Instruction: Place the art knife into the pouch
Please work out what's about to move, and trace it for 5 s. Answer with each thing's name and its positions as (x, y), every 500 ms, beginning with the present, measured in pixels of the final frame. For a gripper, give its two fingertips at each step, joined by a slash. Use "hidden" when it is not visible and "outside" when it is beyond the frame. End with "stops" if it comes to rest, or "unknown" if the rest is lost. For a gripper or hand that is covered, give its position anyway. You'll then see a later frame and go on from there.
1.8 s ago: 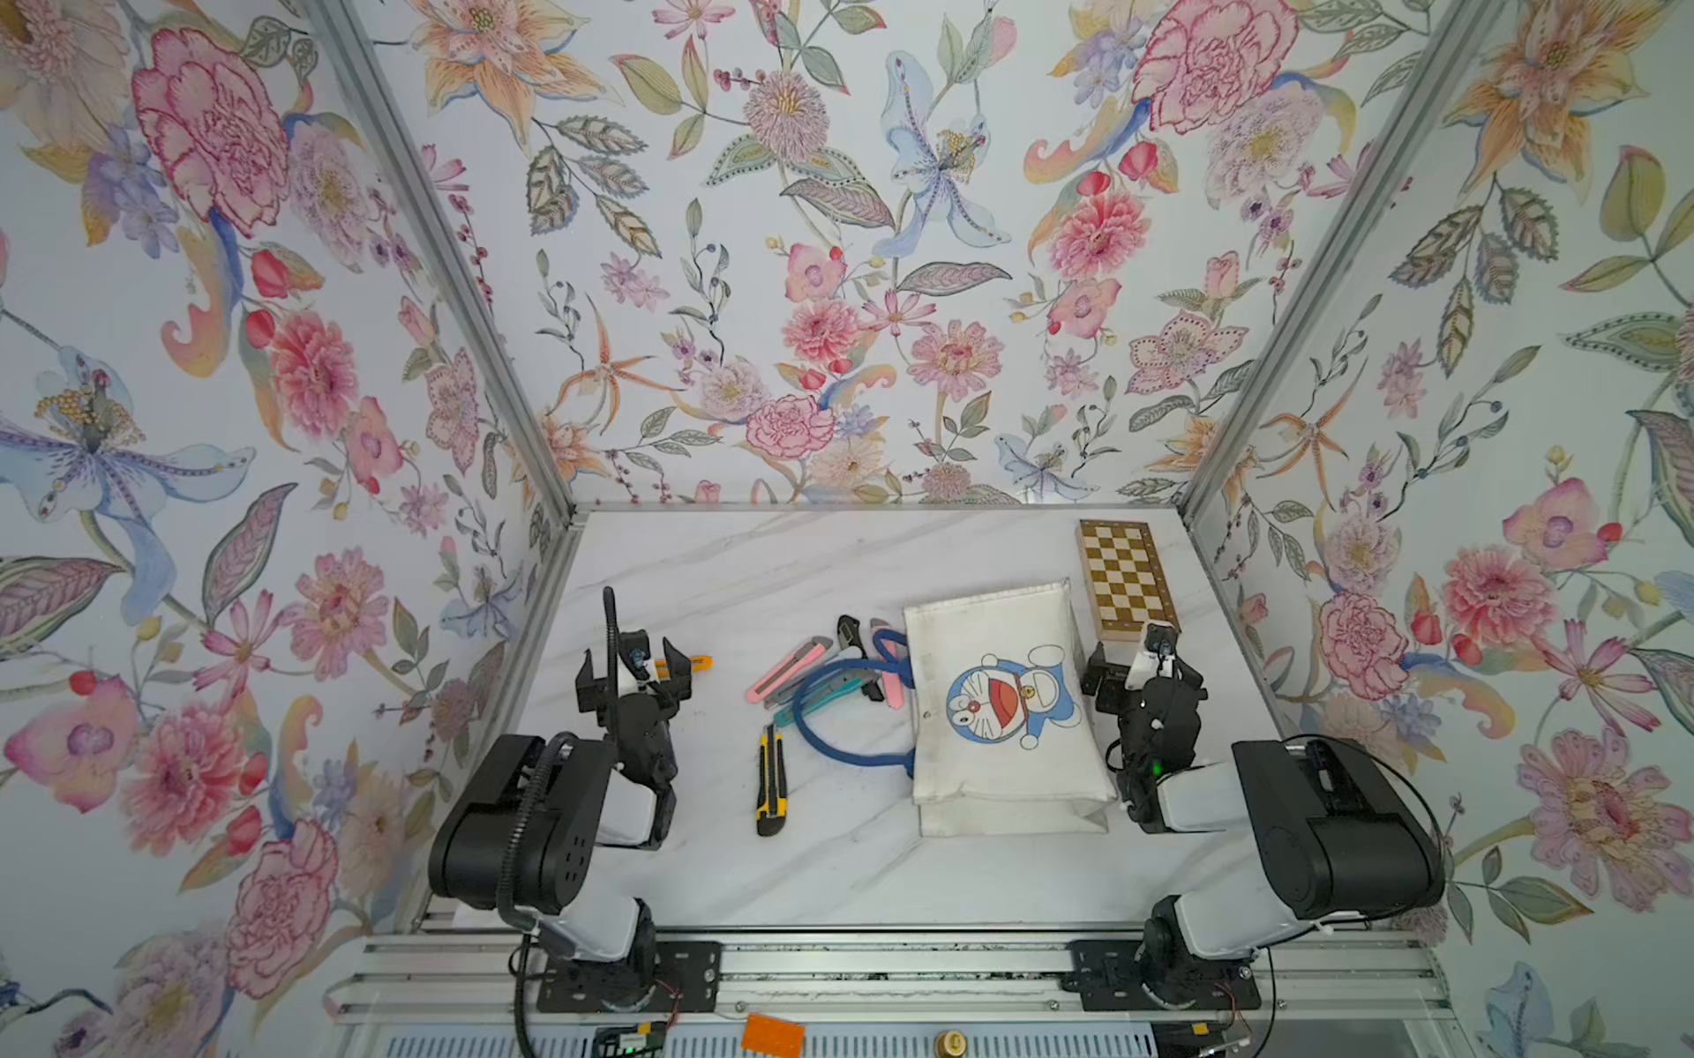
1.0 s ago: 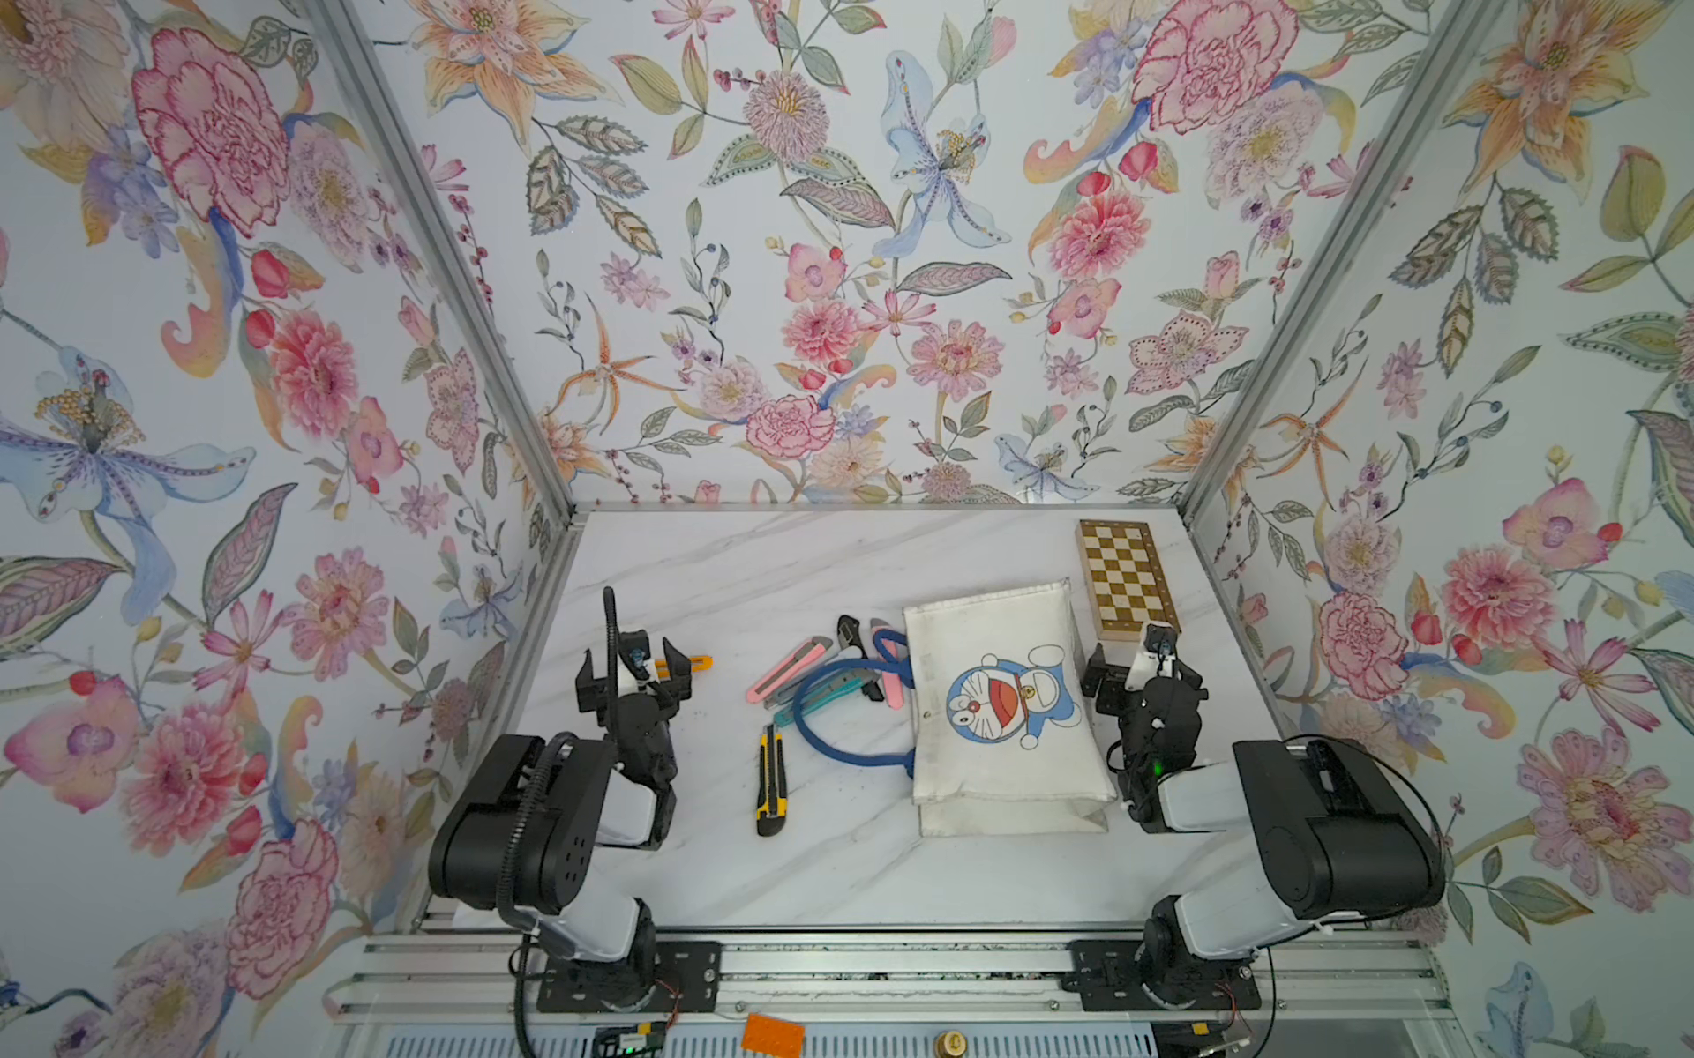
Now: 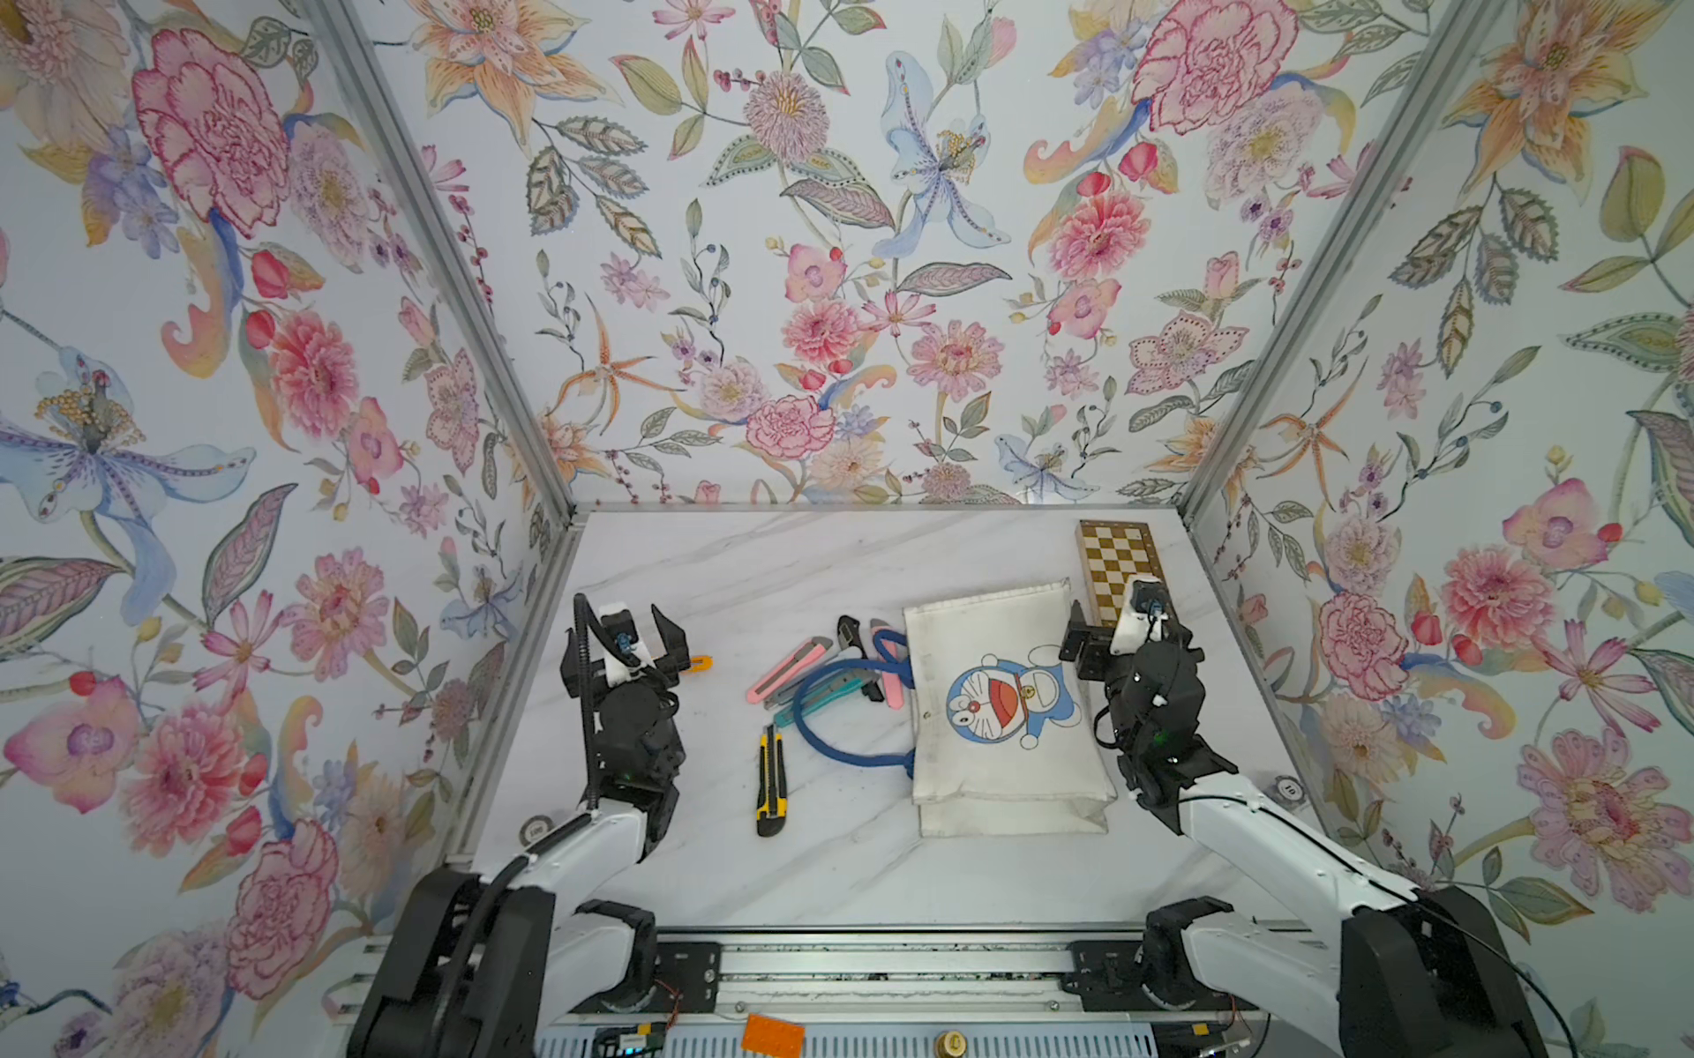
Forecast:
cream cartoon tote pouch with blue handles: (1000, 709) (1000, 709) (1000, 709) (1000, 709) (1005, 706) (1007, 689) (1007, 676) (1005, 674) (1006, 673) (1008, 670) (979, 661)
robot's left gripper: (576, 631)/(653, 609) (608, 657)/(682, 639) (626, 681)/(698, 665) (630, 687)/(700, 671) (650, 684)/(718, 671) (719, 656)/(781, 652) (794, 640)/(852, 642) (863, 635)/(903, 639) (919, 636)/(932, 637) (929, 635)/(931, 635) (926, 611)/(929, 612)
robot's right gripper: (1076, 603)/(1151, 610) (868, 708)/(913, 679) (793, 740)/(818, 722) (802, 737)/(815, 728) (843, 654)/(846, 653) (922, 568)/(925, 568) (981, 517)/(984, 516) (975, 522)/(978, 521) (972, 522)/(974, 521) (1007, 520)/(1010, 520) (1044, 531)/(1087, 532)

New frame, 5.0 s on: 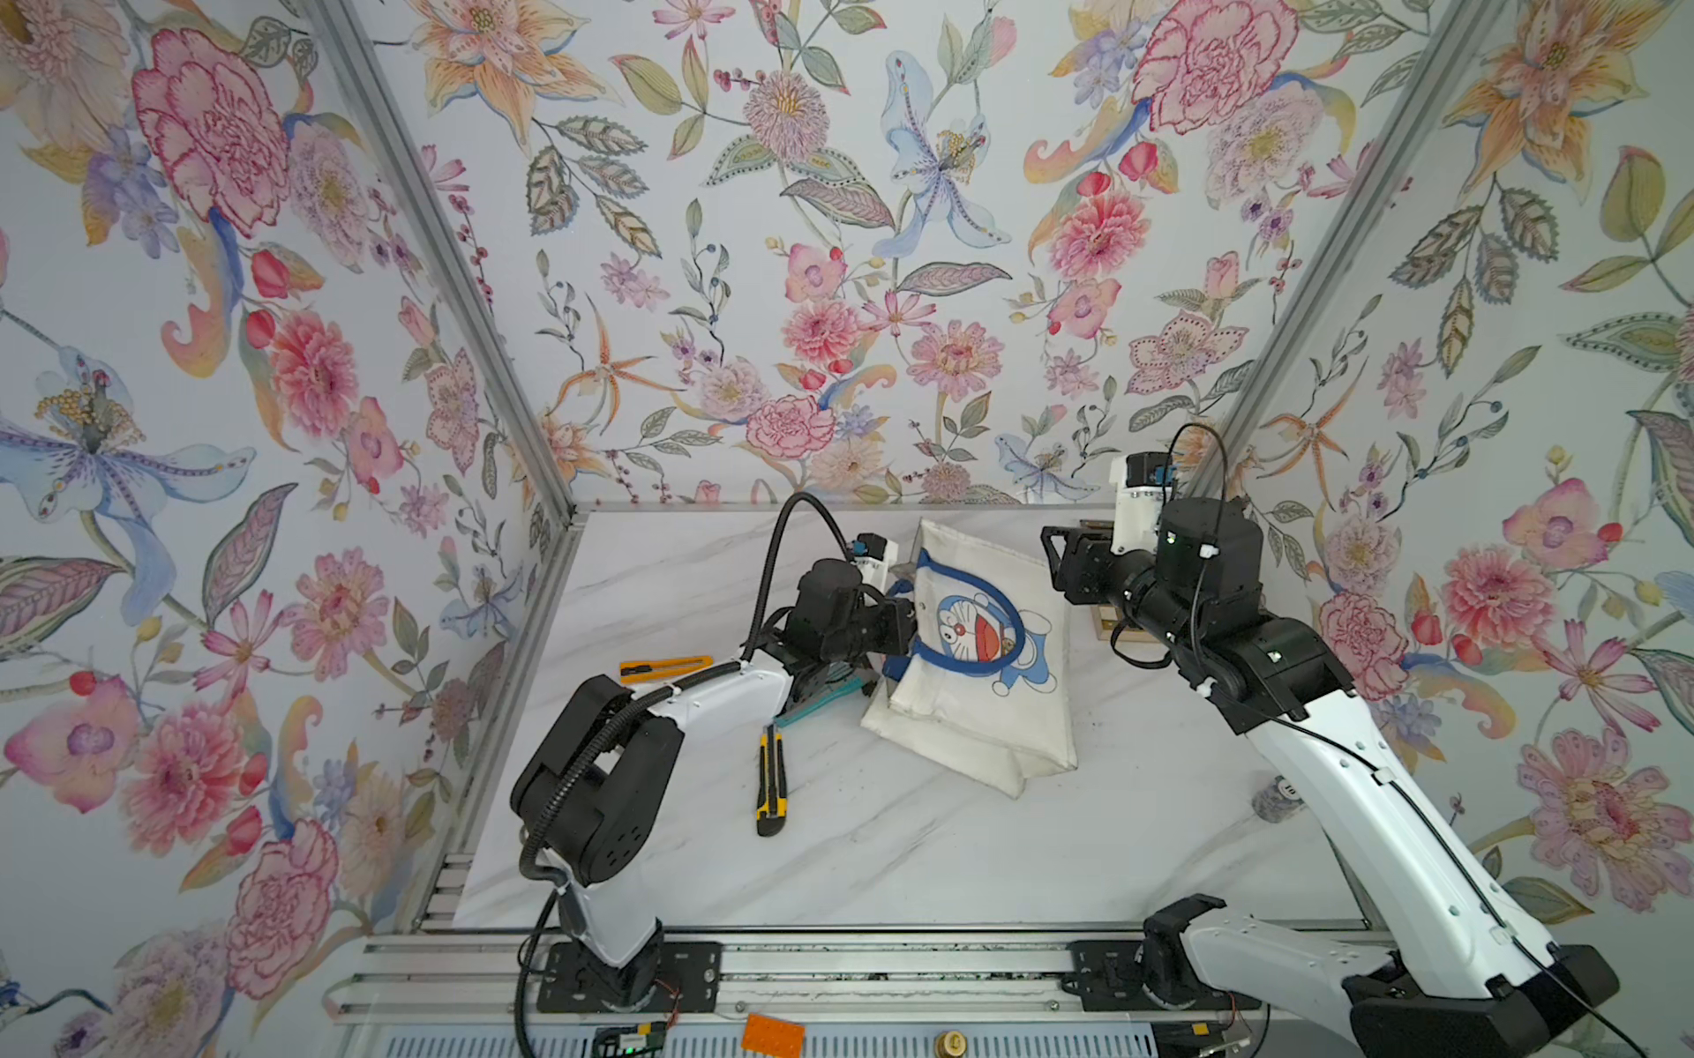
cream cartoon tote pouch with blue handles: (979, 661) (975, 646) (966, 643) (970, 643) (1003, 637) (1029, 645) (1026, 648) (1023, 646) (1022, 645) (1017, 645) (1007, 647)
robot's left gripper: (926, 611)/(929, 612) (954, 594)/(956, 595) (958, 589)/(960, 589) (958, 587)/(961, 588) (945, 575)/(948, 576) (892, 571)/(929, 582) (790, 656)/(840, 668) (767, 734)/(812, 741) (755, 785)/(798, 788) (761, 786)/(792, 789) (770, 767)/(794, 770)
robot's right gripper: (1044, 531)/(1087, 532) (994, 565)/(1046, 567) (1005, 585)/(1053, 590) (1026, 602)/(1060, 608) (1084, 596)/(1087, 597) (1097, 603)/(1100, 604) (1079, 593)/(1082, 594) (1068, 592)/(1070, 593) (1068, 594)/(1071, 595) (1062, 595)/(1064, 595) (1051, 590)/(1053, 591)

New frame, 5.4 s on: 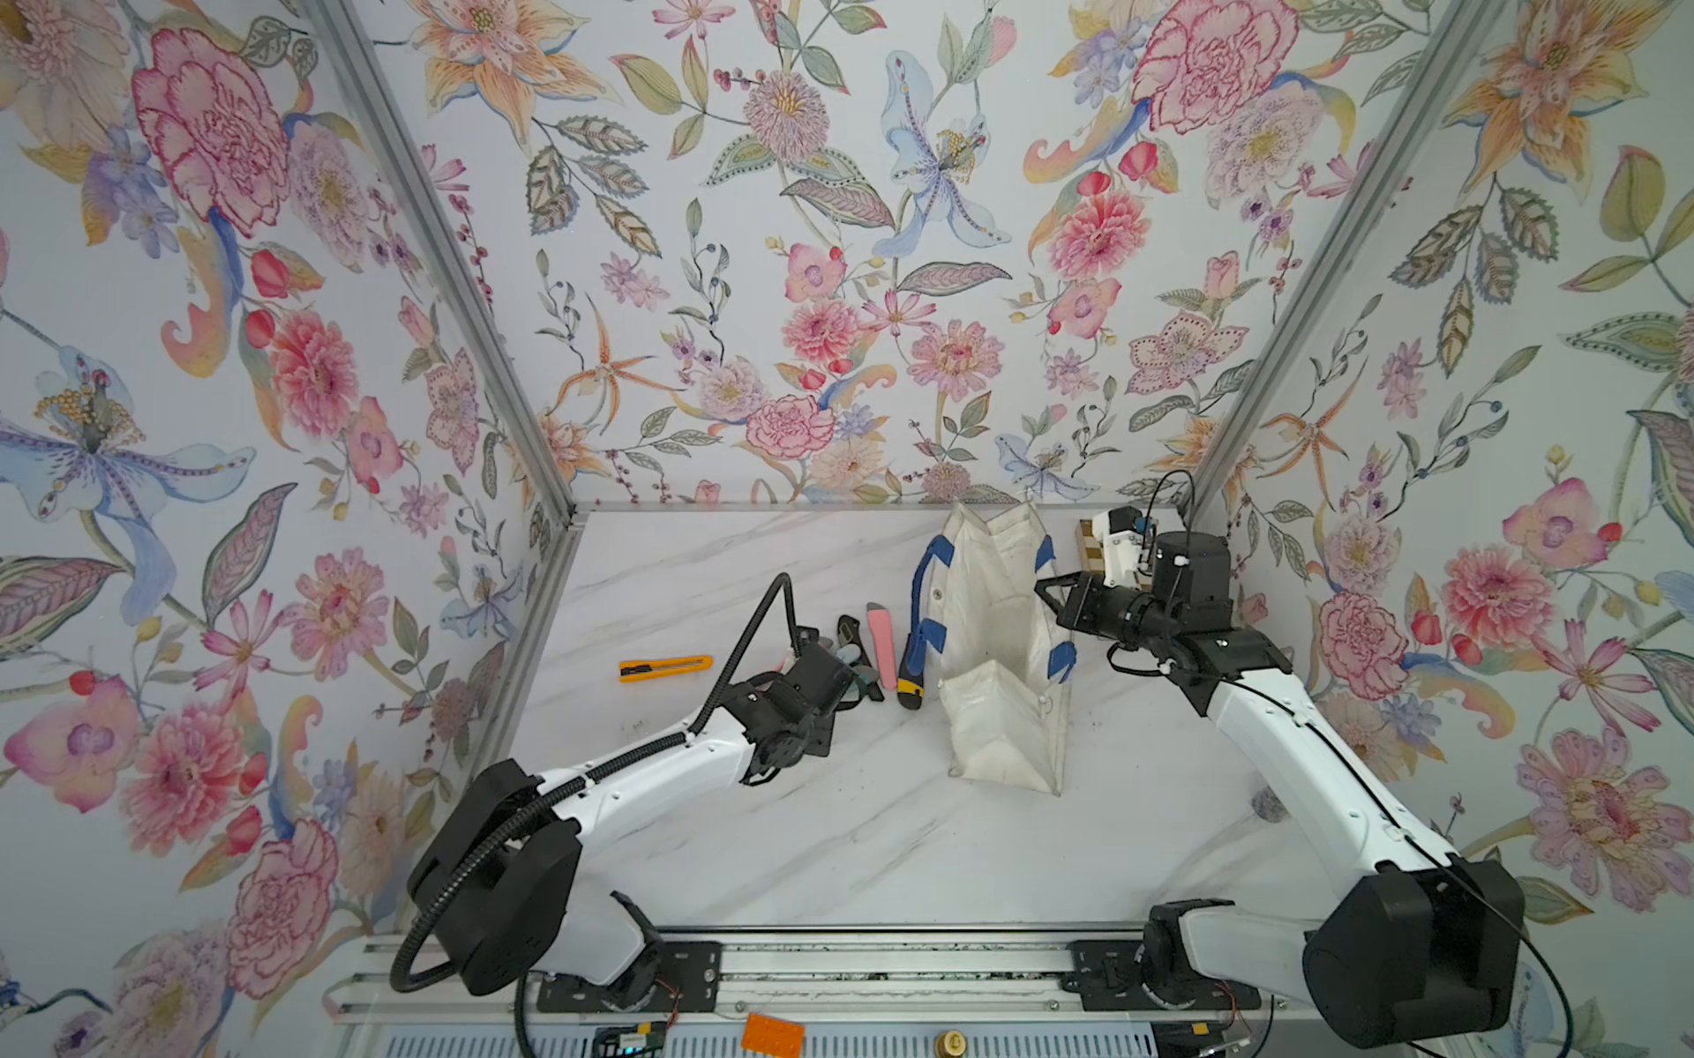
yellow and black utility knife: hidden hidden hidden (925, 569) (963, 630) (979, 668) stops
robot's left gripper: (787, 714)/(812, 718) (802, 639)/(828, 644) (847, 575)/(873, 580) (915, 560)/(940, 566) (943, 582)/(990, 595) (896, 562)/(965, 583) (749, 555)/(824, 559) (639, 628)/(707, 611) (620, 671)/(679, 643) (631, 678)/(678, 655) (637, 664)/(669, 650)
robot's right gripper: (1037, 585)/(1039, 586) (1009, 591)/(1011, 592) (993, 598)/(995, 598) (996, 605)/(998, 605) (995, 604)/(997, 603) (1005, 602)/(1007, 602) (1009, 605)/(1011, 605) (1013, 603)/(1052, 601) (1021, 619)/(1073, 617) (1034, 620)/(1089, 618) (1045, 616)/(1100, 617)

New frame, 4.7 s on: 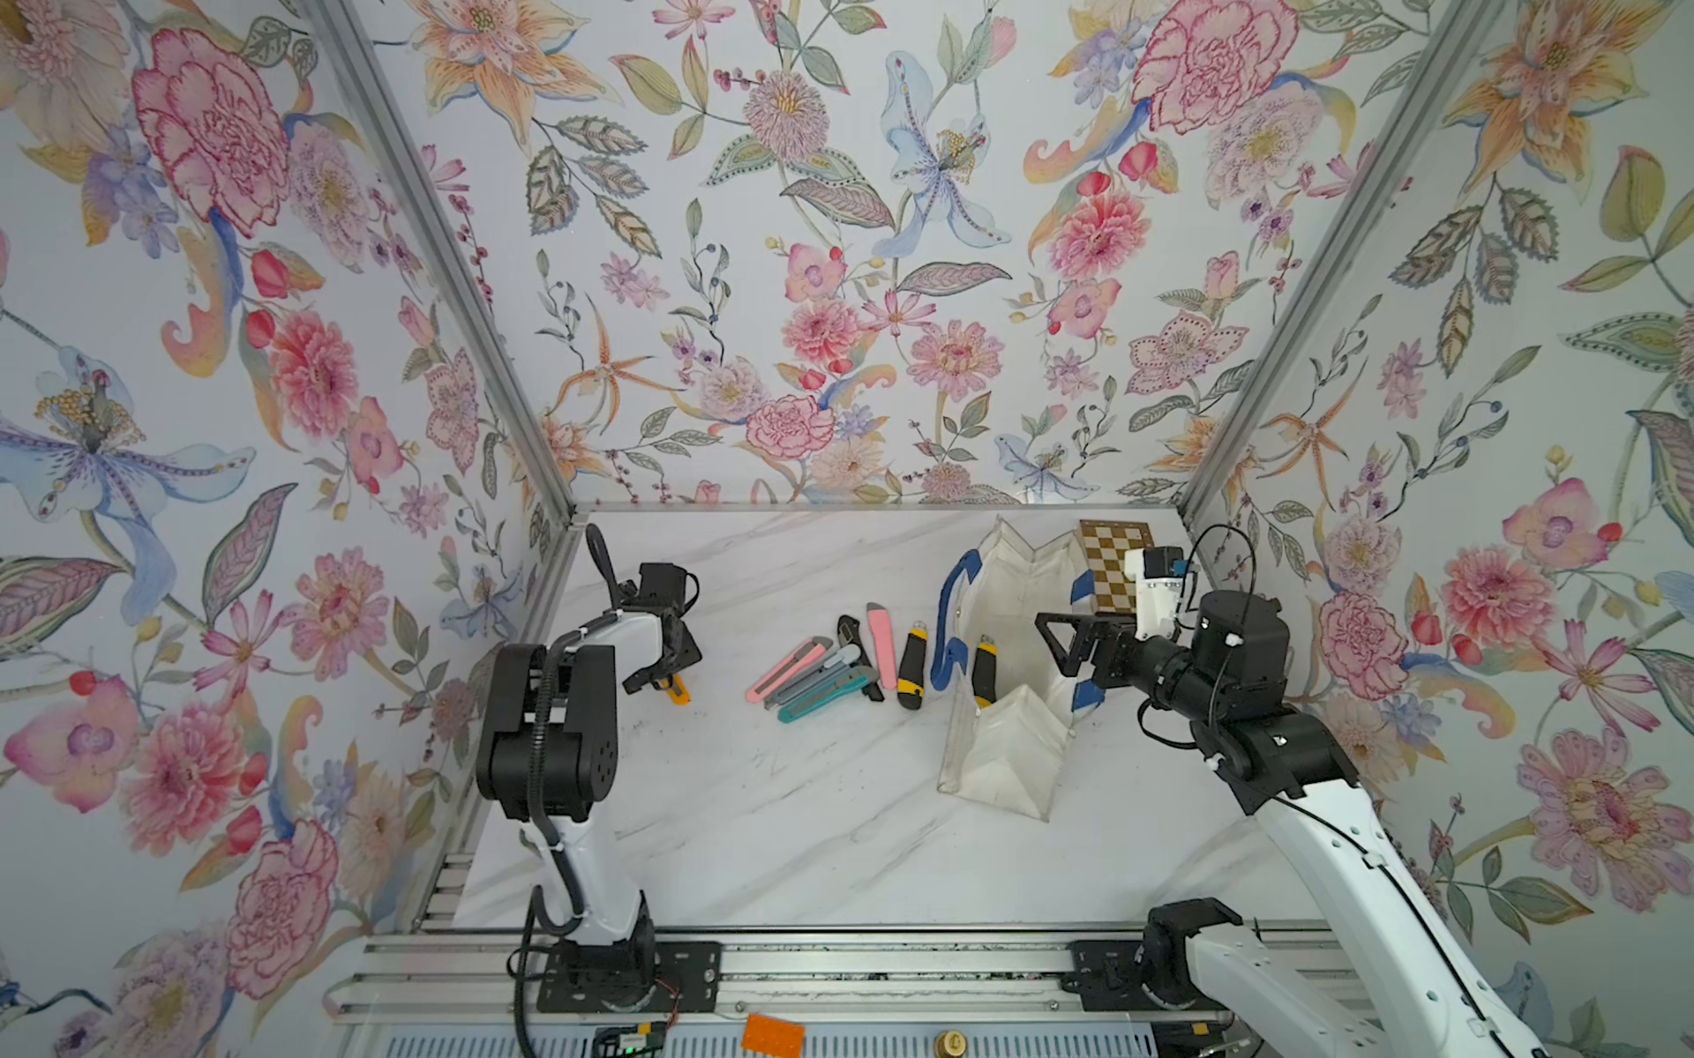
orange utility knife: (664, 669) (664, 667) (670, 664) (693, 651) (741, 618) (847, 558) (952, 544) (995, 579) (1017, 614) (1018, 667) (1014, 656)
robot's left gripper: (634, 675)/(675, 654) (643, 654)/(667, 644) (652, 651)/(672, 644) (681, 632)/(701, 626) (719, 599)/(740, 595) (837, 521)/(862, 522) (956, 510)/(981, 515) (998, 543)/(1021, 548) (1013, 566)/(1053, 576) (970, 529)/(1042, 548) (820, 532)/(892, 539)

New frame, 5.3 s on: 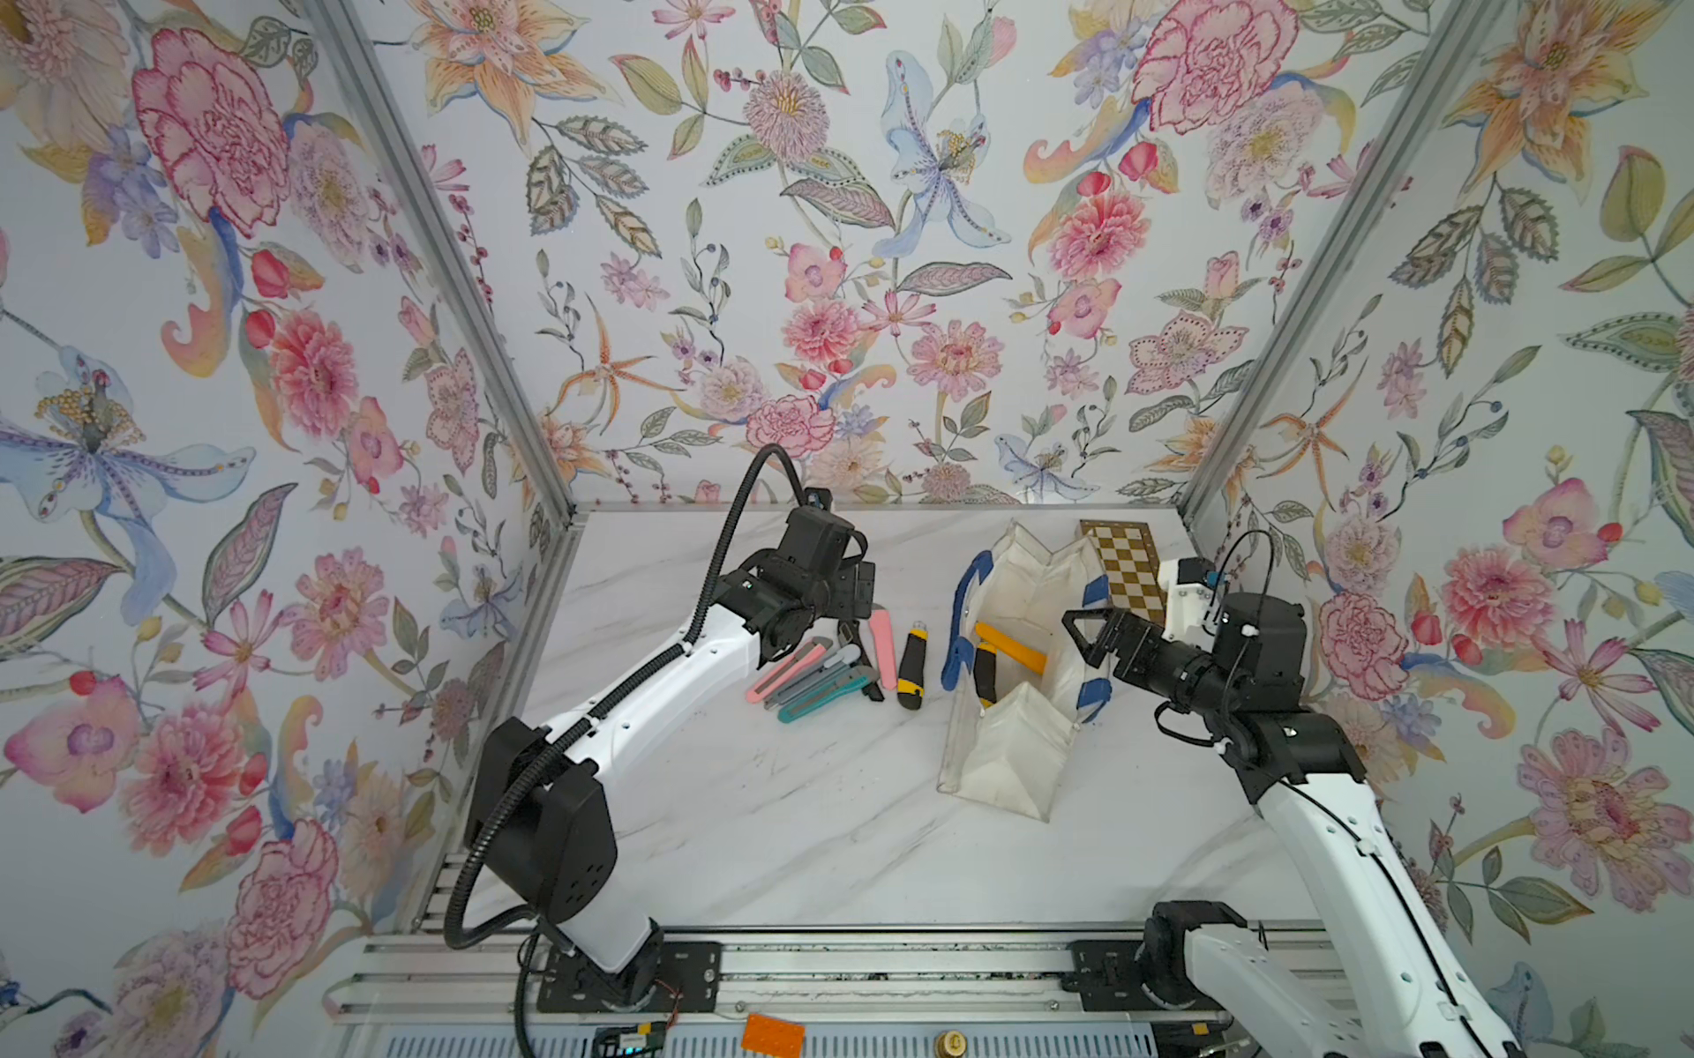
black-grip utility knife with yellow ends: (911, 667) (911, 667) (911, 667) (911, 667) (911, 667) (912, 667) hidden hidden hidden (895, 590) (941, 573)
robot's left gripper: (791, 571)/(860, 577) (842, 617)/(885, 623) (874, 647)/(910, 655) (901, 657)/(930, 665) (899, 667)/(928, 676) (900, 671)/(928, 682) (896, 670)/(918, 679) (875, 652)/(898, 661) (867, 659)/(890, 670) (873, 602)/(900, 612) (926, 586)/(953, 598)
robot's right gripper: (1066, 616)/(1113, 637) (1065, 642)/(1109, 664) (1068, 642)/(1111, 667) (1071, 641)/(1115, 667) (1071, 641)/(1115, 667) (1071, 645)/(1115, 672) (1070, 651)/(1113, 679) (1072, 649)/(1114, 679) (1069, 651)/(1109, 681) (1075, 644)/(1114, 668) (1079, 642)/(1118, 662)

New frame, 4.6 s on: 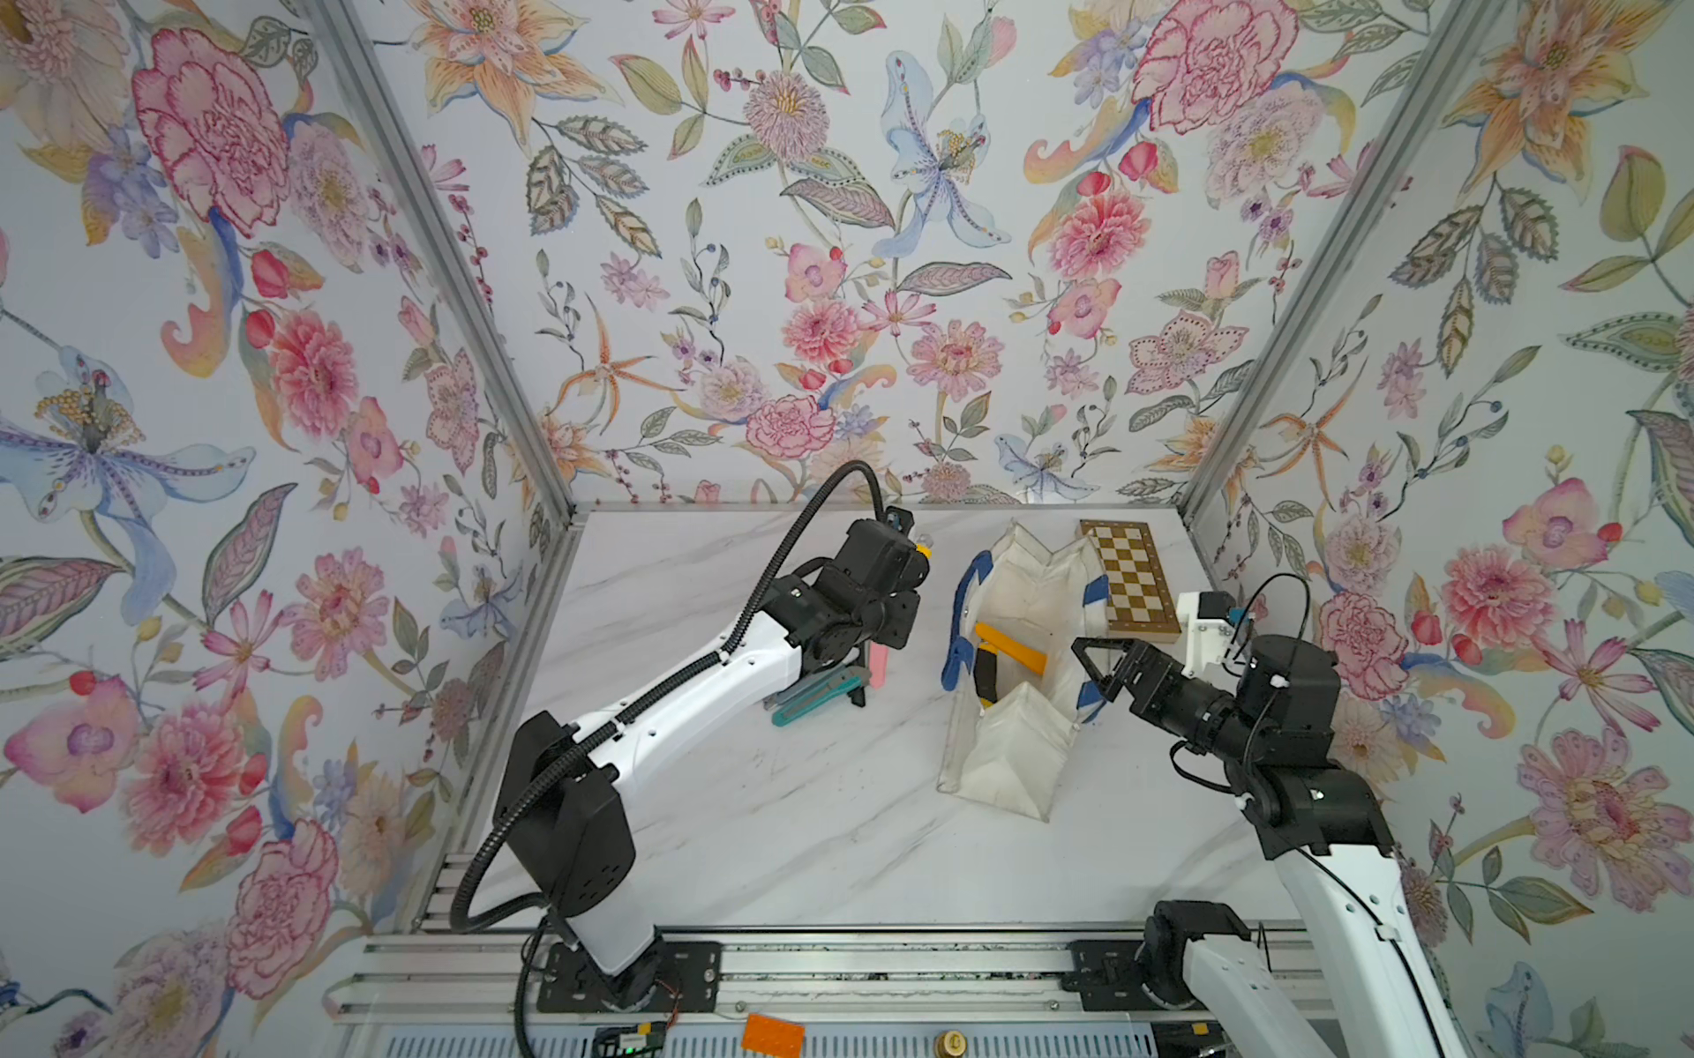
black-grip utility knife with yellow ends: (895, 590) (953, 569) (1007, 585) (1013, 626) (1004, 654) stops
robot's left gripper: (879, 595)/(906, 604) (939, 577)/(967, 590) (1000, 585)/(1027, 598) (998, 582)/(1064, 615) (939, 560)/(1010, 593) (791, 586)/(864, 607) (779, 645)/(831, 669) (803, 682)/(838, 708) (817, 680)/(843, 700) (819, 679)/(840, 695) (821, 671)/(840, 685)
robot's right gripper: (1076, 643)/(1116, 666) (1080, 643)/(1119, 662) (1082, 652)/(1121, 668) (1080, 661)/(1119, 678) (1082, 662)/(1121, 678) (1085, 663)/(1126, 681) (1087, 669)/(1130, 689) (1081, 670)/(1123, 694) (1086, 667)/(1128, 692) stops

